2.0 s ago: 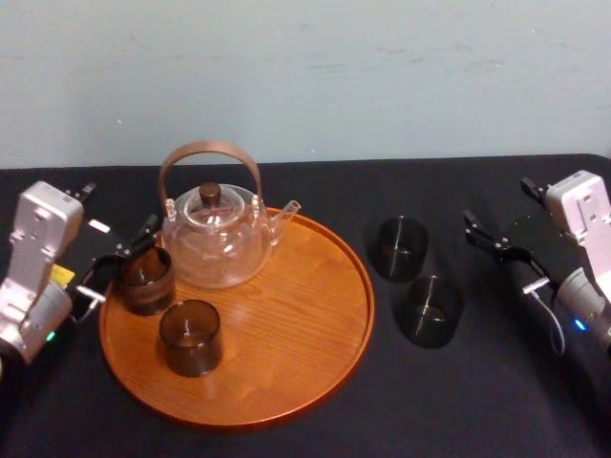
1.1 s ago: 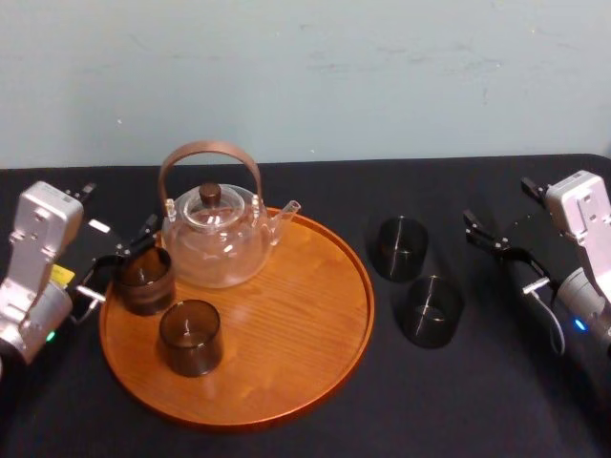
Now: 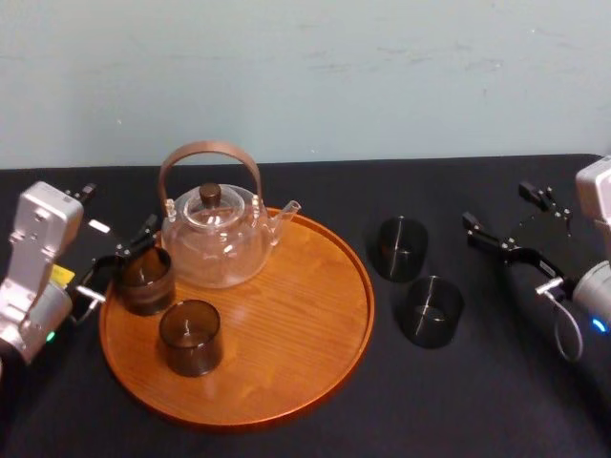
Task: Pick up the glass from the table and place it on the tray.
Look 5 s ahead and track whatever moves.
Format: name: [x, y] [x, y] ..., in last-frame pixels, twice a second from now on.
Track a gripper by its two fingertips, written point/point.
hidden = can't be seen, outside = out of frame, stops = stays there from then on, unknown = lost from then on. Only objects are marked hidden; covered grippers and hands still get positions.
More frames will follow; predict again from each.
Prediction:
robot's right gripper: [468, 213]/[521, 187] [470, 254]/[518, 222] [462, 316]/[501, 274] [450, 350]/[482, 302] [451, 331]/[487, 288] [445, 326]/[482, 286] [437, 319]/[474, 283] [425, 319]/[461, 284] [417, 313]/[453, 279] [412, 315]/[448, 281] [413, 317]/[449, 282]

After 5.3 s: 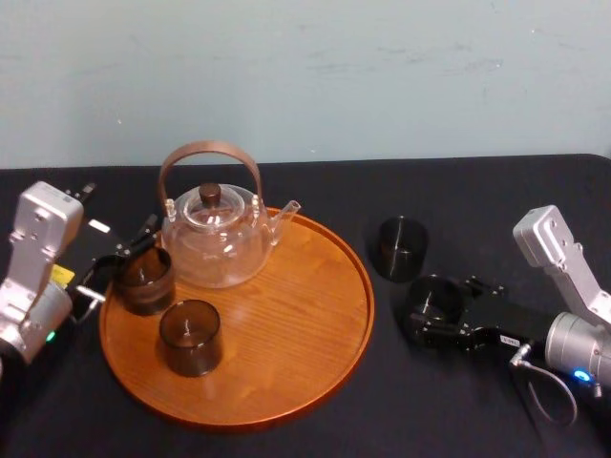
smoky glass cup: [432, 311] [432, 306] [419, 293] [375, 281] [331, 291] [314, 309] [297, 327] [295, 335] [294, 338] [292, 340] [291, 343]
robot's right gripper: [414, 315]/[446, 284] [414, 314]/[446, 283] [405, 296]/[434, 261] [352, 288]/[378, 246] [302, 303]/[324, 259] [283, 331]/[304, 286] [278, 341]/[298, 297] [278, 346]/[299, 303] [278, 350]/[299, 308] stops

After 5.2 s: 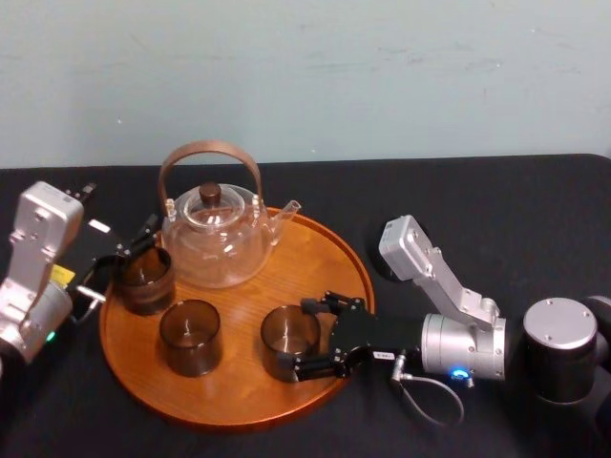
robot's right gripper: [278, 353]/[301, 305] [308, 350]/[332, 303] [359, 341]/[384, 295] [400, 283]/[435, 248] [427, 261]/[468, 237] [425, 264]/[467, 240] [411, 266]/[451, 241] [396, 262]/[435, 237] [390, 258]/[429, 234] [385, 252]/[425, 229] [382, 251]/[422, 227]

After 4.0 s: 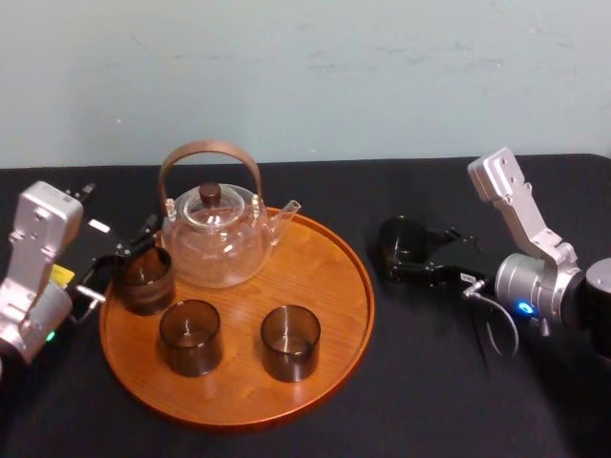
smoky glass cup: [401, 249] [401, 249] [401, 249] [401, 248] [401, 248] [404, 224] [395, 204] [349, 228] [335, 243] [328, 253] [324, 261]
robot's right gripper: [390, 258]/[429, 234] [385, 252]/[425, 229] [382, 251]/[422, 227] [383, 251]/[421, 227] [384, 250]/[419, 228] [387, 226]/[424, 204] [374, 209]/[409, 182] [331, 235]/[361, 203] [319, 253]/[344, 217] [312, 263]/[336, 227] [308, 272]/[332, 237]

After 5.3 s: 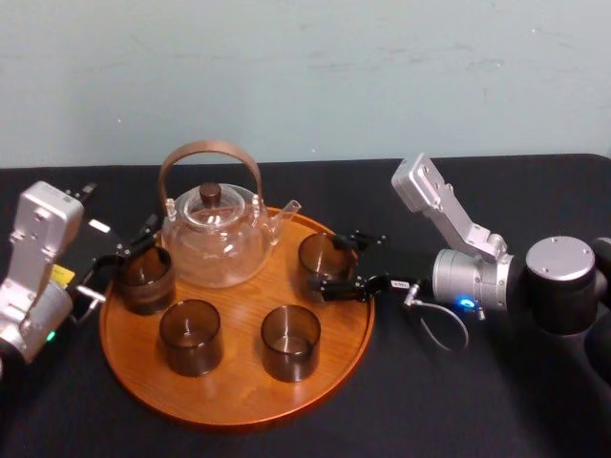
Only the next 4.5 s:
robot's right gripper: [308, 277]/[333, 242] [309, 279]/[334, 244] [308, 281]/[335, 243] [308, 281]/[335, 243] [324, 282]/[351, 243] [358, 279]/[387, 239] [396, 237]/[433, 203] [431, 208]/[480, 185] [436, 224]/[486, 206] [435, 226]/[485, 208]

